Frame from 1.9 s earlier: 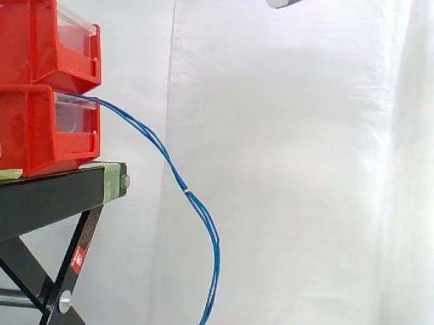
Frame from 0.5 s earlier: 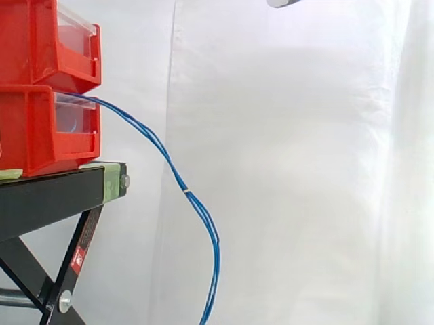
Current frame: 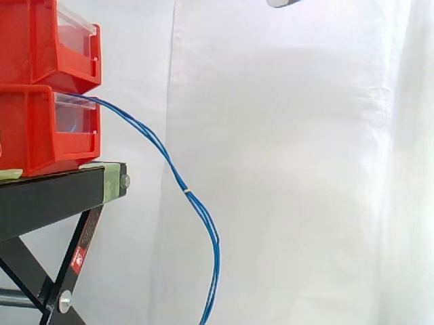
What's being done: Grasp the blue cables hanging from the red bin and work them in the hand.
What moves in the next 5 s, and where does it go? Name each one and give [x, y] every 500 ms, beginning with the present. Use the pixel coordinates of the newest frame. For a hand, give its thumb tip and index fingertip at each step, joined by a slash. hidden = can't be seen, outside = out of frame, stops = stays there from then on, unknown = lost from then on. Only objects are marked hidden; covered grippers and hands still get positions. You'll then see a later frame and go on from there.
five-fingered robot hand: outside outside outside outside outside [312, 0]/[205, 0] [325, 0]/[207, 30] [372, 15]/[248, 83] [339, 31]/[233, 90] [324, 28]/[232, 90] [313, 44]/[223, 108]

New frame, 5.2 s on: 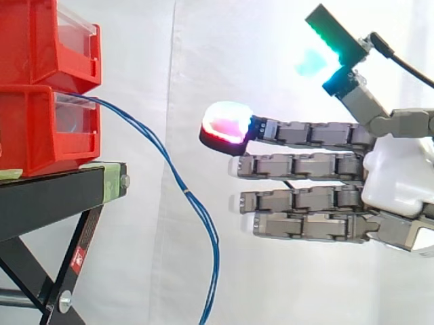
blue cable bundle: [186, 190] [186, 190] [186, 190] [186, 190] [186, 190] [186, 190] [186, 189] [192, 186] [194, 186] [190, 188] [186, 191]
five-fingered robot hand: [307, 58]/[216, 121] [276, 77]/[194, 144] [272, 112]/[182, 183] [299, 135]/[213, 203] [311, 130]/[230, 196] [303, 115]/[223, 182] [273, 130]/[198, 193] [255, 133]/[187, 193] [261, 143]/[196, 201] [272, 157]/[207, 215] [284, 171]/[217, 230]

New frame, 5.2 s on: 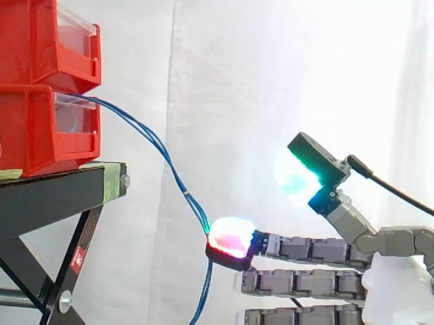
blue cable bundle: [184, 192] [181, 193] [178, 195] [174, 197] [167, 197] [161, 201] [160, 203] [167, 199] [175, 195] [180, 192] [193, 184]
five-fingered robot hand: [288, 176]/[222, 236] [272, 170]/[206, 225] [256, 163]/[190, 214] [239, 156]/[174, 204] [206, 150]/[138, 198] [203, 156]/[132, 209] [199, 170]/[128, 219] [193, 170]/[120, 228] [188, 163]/[110, 230] [184, 160]/[99, 228] [194, 138]/[112, 211]

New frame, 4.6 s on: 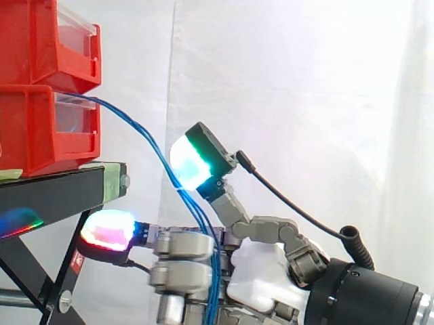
blue cable bundle: [182, 191] [195, 183] [210, 176] [213, 180] [211, 190] [216, 187] [224, 181] [228, 178] stops
five-fingered robot hand: [184, 160]/[97, 228] [197, 133]/[115, 207] [216, 125]/[140, 198] [211, 138]/[143, 209] [186, 164]/[130, 242] [185, 162]/[138, 243] [192, 157]/[152, 240] [193, 154]/[159, 237] [186, 149]/[153, 232] stops

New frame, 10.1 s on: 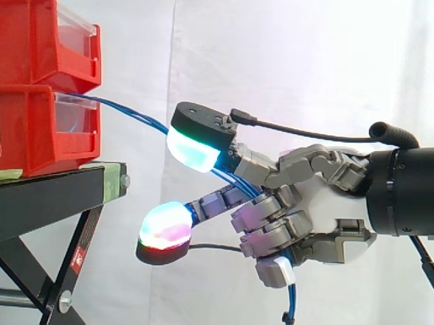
blue cable bundle: [225, 176] [225, 176] [227, 174] [234, 161] [241, 150] [254, 144] [264, 139] [268, 131] [267, 118] [252, 97] [256, 104]
five-fingered robot hand: [186, 149]/[158, 227] [186, 153]/[158, 224] [186, 151]/[158, 219] [165, 100]/[147, 169] [156, 69]/[147, 139] [164, 57]/[161, 115] [176, 56]/[173, 102] [203, 71]/[199, 117] [204, 56]/[201, 103] [188, 39]/[185, 72] [186, 36]/[186, 82]

